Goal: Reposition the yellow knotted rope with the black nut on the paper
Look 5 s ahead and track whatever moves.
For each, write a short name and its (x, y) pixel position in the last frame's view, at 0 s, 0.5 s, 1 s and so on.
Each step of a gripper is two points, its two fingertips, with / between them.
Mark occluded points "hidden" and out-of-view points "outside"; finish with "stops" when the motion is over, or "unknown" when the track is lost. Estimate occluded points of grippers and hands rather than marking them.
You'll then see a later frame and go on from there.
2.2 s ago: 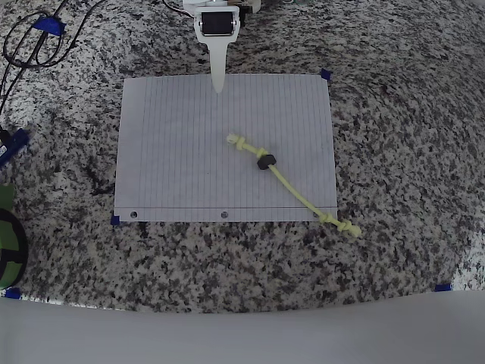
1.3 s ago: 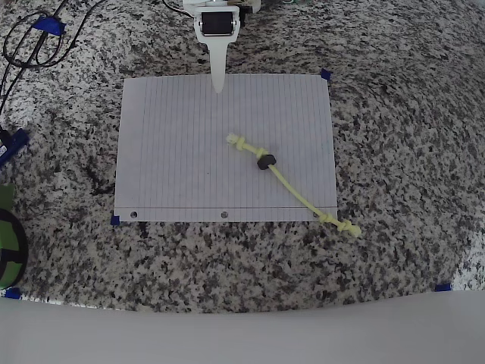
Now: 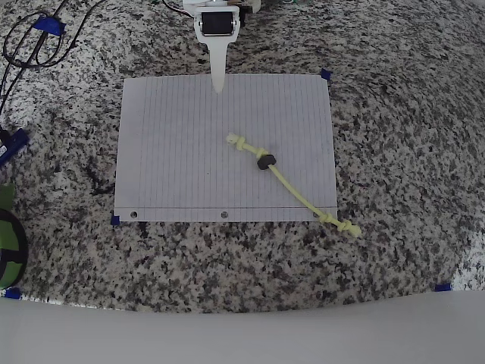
yellow knotted rope with black nut: (288, 184) (288, 184) (288, 184) (288, 184) (288, 184) (288, 184) (288, 184) (288, 184) (281, 182) (273, 181) (252, 174)
white robot gripper: (218, 93)/(218, 89) (217, 92)/(217, 89) (222, 101)/(222, 98) (228, 119)/(227, 115) (222, 134)/(224, 123) (220, 148)/(223, 130) (235, 154)/(237, 134) (240, 155)/(242, 139) (233, 152)/(236, 139) (224, 149)/(226, 138) (203, 139)/(206, 131)

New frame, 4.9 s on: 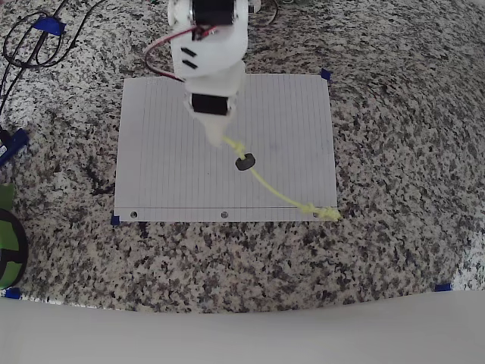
yellow knotted rope with black nut: (266, 180) (194, 152) (122, 125) (107, 112) (178, 122) (206, 125) (220, 129) (230, 131) stops
white robot gripper: (216, 146)/(218, 137) (151, 113)/(156, 106) (86, 81)/(95, 75) (88, 70)/(95, 65) (190, 91)/(189, 85) (240, 102)/(232, 96) (246, 109)/(233, 101) (239, 117)/(224, 107) (217, 131)/(208, 117) (194, 144)/(191, 127) (176, 155)/(178, 136)

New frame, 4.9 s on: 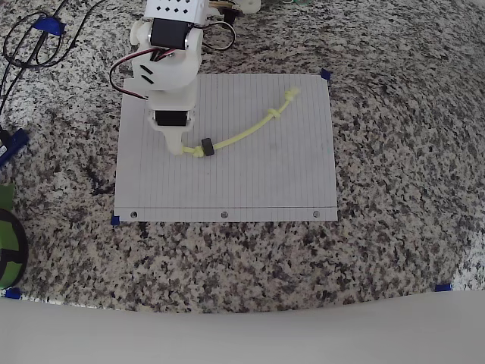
yellow knotted rope with black nut: (230, 131) (230, 131) (230, 131) (229, 132) (228, 132) (228, 131) (228, 128) (213, 128) (179, 123) (133, 112) (111, 105)
white robot gripper: (176, 155)/(178, 135) (177, 156)/(179, 141) (177, 157)/(180, 145) (178, 159)/(180, 143) (179, 161)/(180, 141) (181, 160)/(182, 142) (178, 157)/(180, 143) (158, 147)/(160, 138) (122, 128)/(126, 121) (83, 103)/(88, 97) (69, 91)/(76, 85)

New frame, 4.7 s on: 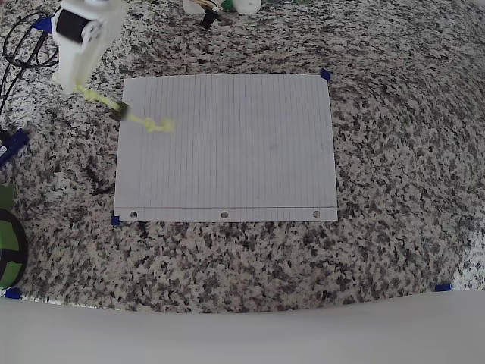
yellow knotted rope with black nut: (114, 108) (109, 104) (153, 117) (198, 128) (220, 129) (238, 130) stops
white robot gripper: (67, 93)/(73, 87) (71, 89)/(78, 84) (145, 109)/(148, 102) (217, 125)/(211, 114) (257, 128)/(241, 113) (276, 130)/(254, 113) (207, 132)/(199, 118) (193, 109)/(194, 105) (196, 103)/(196, 99) (198, 96)/(198, 93) (199, 93)/(199, 89)

